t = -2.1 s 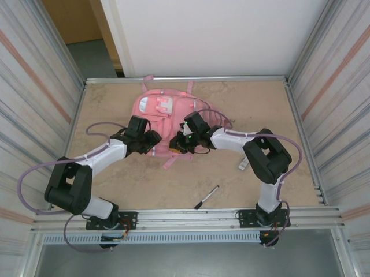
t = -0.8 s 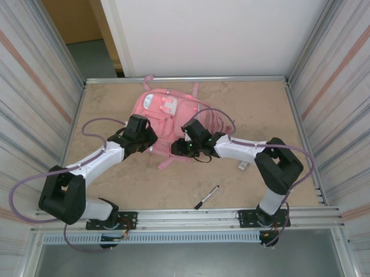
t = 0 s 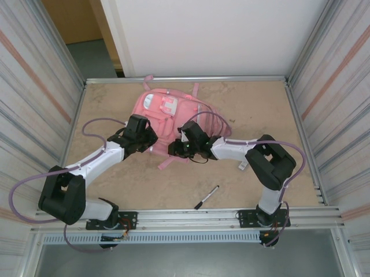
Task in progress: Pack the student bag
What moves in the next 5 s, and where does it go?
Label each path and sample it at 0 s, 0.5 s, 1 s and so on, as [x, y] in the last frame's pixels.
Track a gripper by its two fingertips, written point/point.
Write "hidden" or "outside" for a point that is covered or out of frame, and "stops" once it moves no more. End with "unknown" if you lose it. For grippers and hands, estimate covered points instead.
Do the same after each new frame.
pink backpack: [175, 122] [175, 122] [172, 123] [171, 117] [172, 116] [171, 116] [171, 116] stops
robot's left gripper: [154, 136]/[154, 136] [154, 136]/[154, 136] [147, 136]/[147, 136] [138, 122]/[142, 119] [147, 133]/[155, 127] [163, 144]/[171, 140] [169, 138]/[169, 138] [169, 132]/[169, 132] [171, 133]/[172, 133] stops
robot's right gripper: [167, 152]/[170, 153] [170, 153]/[170, 154] [189, 157]/[189, 157] [200, 149]/[200, 149] [195, 149]/[197, 149] [199, 144]/[204, 143] [196, 146]/[204, 146] [193, 145]/[202, 143] [195, 145]/[200, 144] [193, 149]/[199, 149] [188, 148]/[196, 149]

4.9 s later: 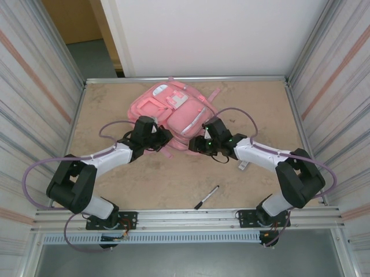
pink backpack: [173, 116] [174, 116] [174, 116] [171, 115] [167, 116] [167, 116] stops
robot's left gripper: [172, 134]/[172, 134] [173, 135]/[173, 135] [173, 135]/[173, 135] [175, 134]/[175, 134] [175, 134]/[175, 134] [172, 135]/[172, 135] [168, 134]/[168, 134] [168, 135]/[168, 135] [167, 136]/[167, 136] [167, 137]/[167, 137] [160, 137]/[161, 136]
robot's right gripper: [189, 147]/[197, 149] [188, 148]/[194, 149] [189, 146]/[196, 147] [196, 139]/[201, 139] [206, 132]/[211, 132] [201, 131]/[208, 129] [201, 138]/[204, 131] [198, 140]/[199, 134] [195, 143]/[196, 139] [194, 142]/[194, 141] [196, 140]/[196, 140]

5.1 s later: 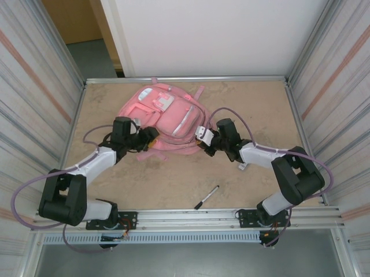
robot's left gripper: [155, 139]/[159, 133] [154, 133]/[162, 128] [189, 122]/[202, 127] [185, 132]/[186, 133] [177, 118]/[178, 118] [178, 128]/[179, 128] [179, 130]/[179, 131] [183, 128]/[183, 128] [184, 128]/[184, 129] [176, 128]/[186, 131] [163, 130]/[179, 141]
robot's right gripper: [196, 142]/[196, 142] [208, 123]/[215, 120] [231, 119]/[246, 125] [228, 126]/[242, 130] [201, 134]/[214, 131] [182, 146]/[189, 137] [182, 150]/[188, 142] [177, 155]/[183, 145] [179, 145]/[182, 142] [184, 145]/[184, 145] [185, 145]/[186, 145]

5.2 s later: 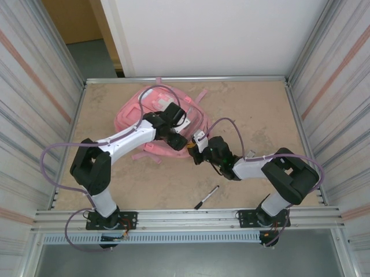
pink backpack: [164, 121] [168, 119] [168, 119] [168, 120] [170, 120] [174, 119] stops
robot's left gripper: [168, 131]/[180, 141] [173, 132]/[173, 132] [176, 138]/[186, 154] [182, 141]/[183, 143] [184, 137]/[187, 145] [188, 139]/[188, 139] [179, 141]/[179, 141] [151, 126]/[154, 130] [165, 133]/[172, 147] [168, 132]/[170, 143] [171, 138]/[171, 138]
robot's right gripper: [187, 146]/[187, 146] [202, 138]/[202, 138] [193, 144]/[193, 144] [194, 145]/[194, 145] [196, 144]/[196, 144] [198, 144]/[198, 144] [208, 135]/[208, 135] [203, 133]/[203, 133] [185, 140]/[185, 140] [183, 143]/[183, 143] [184, 144]/[184, 144]

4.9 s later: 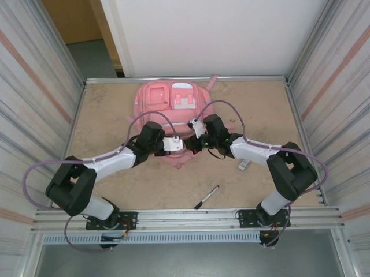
pink backpack: [175, 120] [173, 121] [169, 123] [167, 126] [169, 131] [169, 131] stops
robot's left gripper: [171, 138]/[171, 138] [165, 135]/[165, 136] [163, 137]/[163, 138] [164, 140]/[164, 140] [168, 148]/[168, 149] [169, 144]/[169, 156] [165, 139]/[166, 151] [161, 146]/[161, 146] [159, 145]/[159, 145] stops
robot's right gripper: [183, 143]/[183, 143] [190, 137]/[190, 137] [198, 129]/[198, 129] [202, 126]/[202, 126] [202, 119]/[203, 119] [210, 117]/[217, 114] [206, 119]/[213, 113] [200, 133]/[204, 124] [192, 136]/[192, 125] [190, 140]/[189, 133] [192, 141]/[192, 141]

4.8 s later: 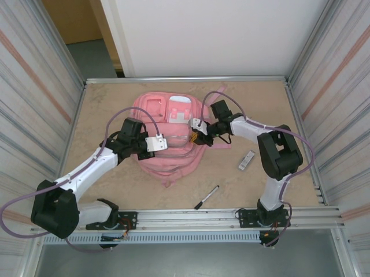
robot's left gripper: [157, 144]/[157, 144] [158, 143]/[158, 143] [161, 145]/[162, 145] [164, 147]/[164, 147] [169, 147]/[169, 148] [170, 147]/[172, 150] [162, 137]/[171, 141] [174, 155]/[185, 156] [180, 155]/[188, 155] [181, 155]/[183, 156] [181, 156]/[183, 156]
robot's right gripper: [190, 141]/[190, 140] [192, 143]/[192, 143] [191, 149]/[191, 149] [194, 149]/[194, 149] [194, 151]/[194, 151] [181, 158]/[182, 157] [190, 151]/[199, 148] [213, 136]/[222, 141] [212, 138]/[220, 143] [205, 140]/[215, 147] [191, 145]/[195, 149]

